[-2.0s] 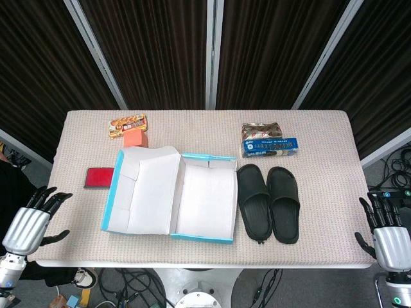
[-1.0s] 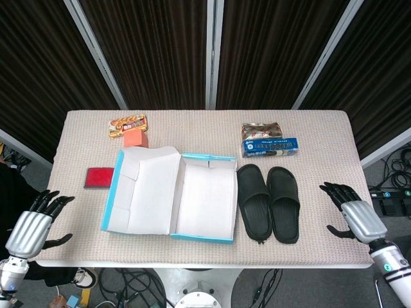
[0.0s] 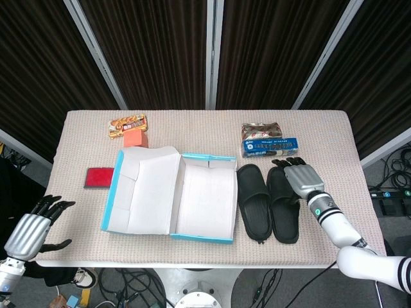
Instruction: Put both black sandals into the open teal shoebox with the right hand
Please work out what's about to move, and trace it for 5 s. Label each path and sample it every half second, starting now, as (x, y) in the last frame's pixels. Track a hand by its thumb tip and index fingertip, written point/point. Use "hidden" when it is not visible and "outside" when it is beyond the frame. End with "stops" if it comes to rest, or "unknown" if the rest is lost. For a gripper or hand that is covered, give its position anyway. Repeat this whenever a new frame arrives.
black sandal: (254, 203) (254, 203) (254, 203) (254, 203) (253, 202) (253, 202) (253, 201) (253, 201) (254, 196) (256, 185) (247, 175)
left robot hand: (71, 241)/(74, 203) (66, 240)/(68, 202) (69, 239)/(71, 201) (66, 240)/(69, 201) (63, 239)/(66, 201) (63, 240)/(66, 202) (64, 241)/(67, 202) (66, 241)/(69, 203) (66, 243)/(69, 205) (69, 241)/(73, 203) (72, 239)/(77, 201)
right robot hand: (288, 202)/(272, 161) (276, 198)/(262, 161) (262, 194)/(250, 161) (255, 194)/(244, 163) (253, 193)/(244, 167) (253, 193)/(246, 168) (254, 192)/(248, 167) (255, 192)/(249, 167) (258, 187)/(251, 163) (266, 176)/(257, 148) (267, 173)/(256, 137)

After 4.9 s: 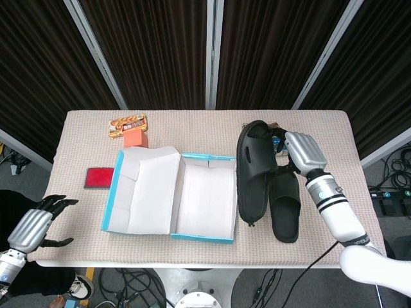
black sandal: (255, 171) (217, 190) (187, 191) (177, 190) (182, 192) (189, 194) (193, 195) (193, 198) (193, 200) (194, 203) (194, 204)
teal and white shoebox: (171, 194) (171, 194) (171, 194) (171, 194) (171, 195) (172, 196) (174, 199) (173, 204) (172, 208) (173, 211) (174, 212)
left robot hand: (73, 239)/(78, 201) (69, 239)/(73, 201) (62, 237)/(65, 198) stops
right robot hand: (275, 169)/(264, 133) (236, 189)/(226, 155) (205, 191)/(197, 158) (196, 189)/(188, 157) (199, 191)/(191, 161) (203, 192)/(195, 163) (206, 194)/(197, 165) (205, 195)/(194, 166) (203, 197)/(189, 170) (205, 198)/(189, 167) (212, 191)/(200, 151)

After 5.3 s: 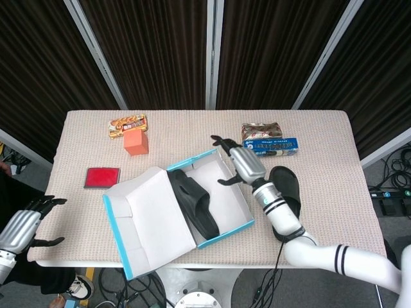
black sandal: (284, 204) (284, 204) (284, 204) (284, 204) (284, 204) (284, 204) (284, 204) (284, 205) (284, 205) (282, 202) (280, 197)
right robot hand: (218, 181)/(211, 137) (270, 183)/(263, 137) (292, 201)/(279, 160) (293, 201)/(280, 165) (288, 198)/(279, 166) (285, 197)/(276, 166) (284, 196)/(276, 168) (283, 197)/(276, 171) (283, 197)/(275, 171) (282, 193)/(274, 168) (282, 189)/(275, 164)

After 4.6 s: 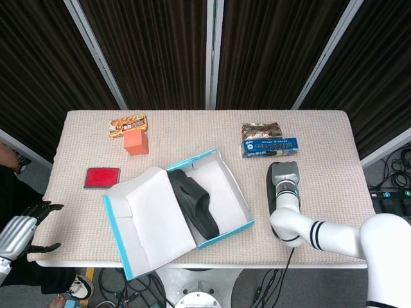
black sandal: (282, 201) (279, 196) (269, 181) (256, 172) (232, 184) (219, 185) (217, 188) (218, 189) (219, 191) (221, 192) (225, 193)
left robot hand: (60, 244)/(63, 205) (61, 244)/(64, 206) (63, 243)/(66, 204) (64, 240)/(68, 202) (63, 235)/(64, 197) (60, 231)/(58, 193) stops
right robot hand: (282, 193)/(274, 167) (283, 189)/(275, 163) (280, 180)/(271, 146) (272, 175)/(261, 135) (248, 180)/(231, 144) (231, 177)/(214, 147) (230, 178)/(211, 150) (229, 178)/(210, 152) (230, 181)/(211, 155) (232, 183)/(212, 157) (234, 186)/(213, 160)

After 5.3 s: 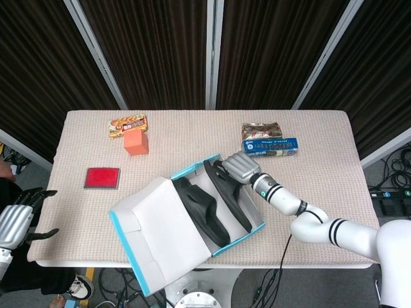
black sandal: (202, 211) (207, 214) stops
black sandal: (228, 195) (233, 200) stops
left robot hand: (58, 230)/(57, 191) (59, 230)/(58, 192) (61, 230)/(59, 192) (63, 231)/(62, 192) (64, 232)/(64, 193) (63, 233)/(63, 195) (63, 234)/(63, 195) (63, 234)/(63, 195) (62, 235)/(62, 196) (61, 235)/(61, 196) (65, 233)/(65, 194)
right robot hand: (236, 189)/(215, 163) (244, 192)/(220, 165) (243, 198)/(218, 160) (238, 207)/(215, 166) (245, 228)/(213, 200) (252, 236)/(221, 214) (252, 233)/(223, 211) (250, 229)/(219, 206) (242, 213)/(215, 191) (239, 204)/(218, 183) (248, 194)/(231, 173)

